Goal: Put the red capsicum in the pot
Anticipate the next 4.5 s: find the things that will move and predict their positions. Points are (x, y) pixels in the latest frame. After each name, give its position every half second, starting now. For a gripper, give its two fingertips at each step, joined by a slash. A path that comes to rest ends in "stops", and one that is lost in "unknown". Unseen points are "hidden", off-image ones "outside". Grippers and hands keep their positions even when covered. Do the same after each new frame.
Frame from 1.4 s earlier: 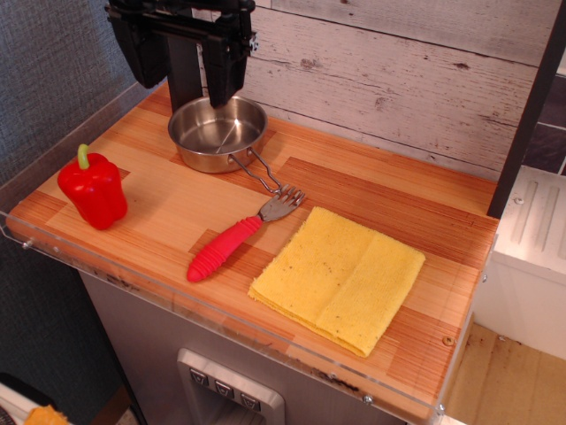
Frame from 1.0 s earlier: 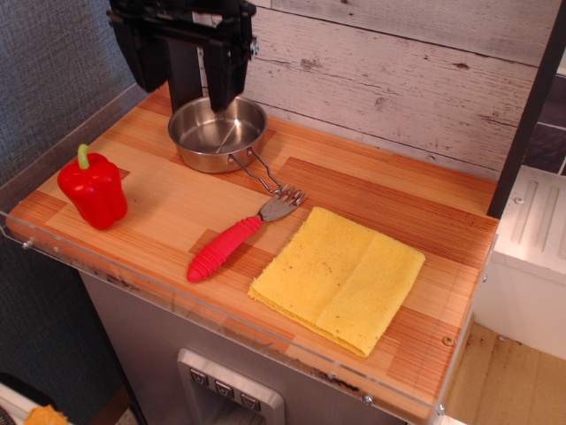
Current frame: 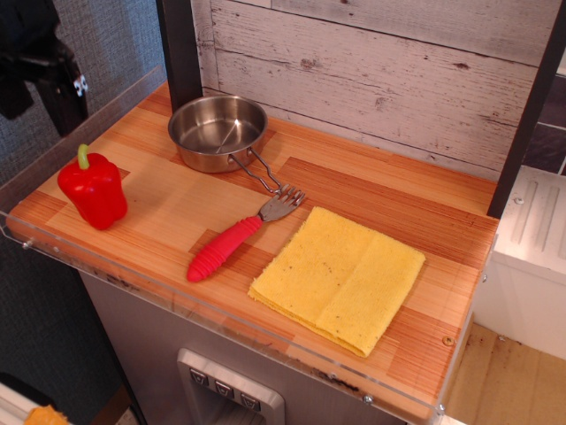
red capsicum: (94, 189) (94, 189) (94, 188) (104, 185) (111, 181) (132, 93) (191, 107) (204, 123) stops
black robot gripper: (12, 116)/(68, 134) (20, 160)/(73, 176) (41, 190)/(94, 206) (68, 190)/(120, 206) (77, 188)/(127, 202) (98, 103)/(151, 109) (158, 117)/(208, 123) (173, 135)/(222, 142) (171, 108)/(222, 114) (137, 78)/(198, 86)

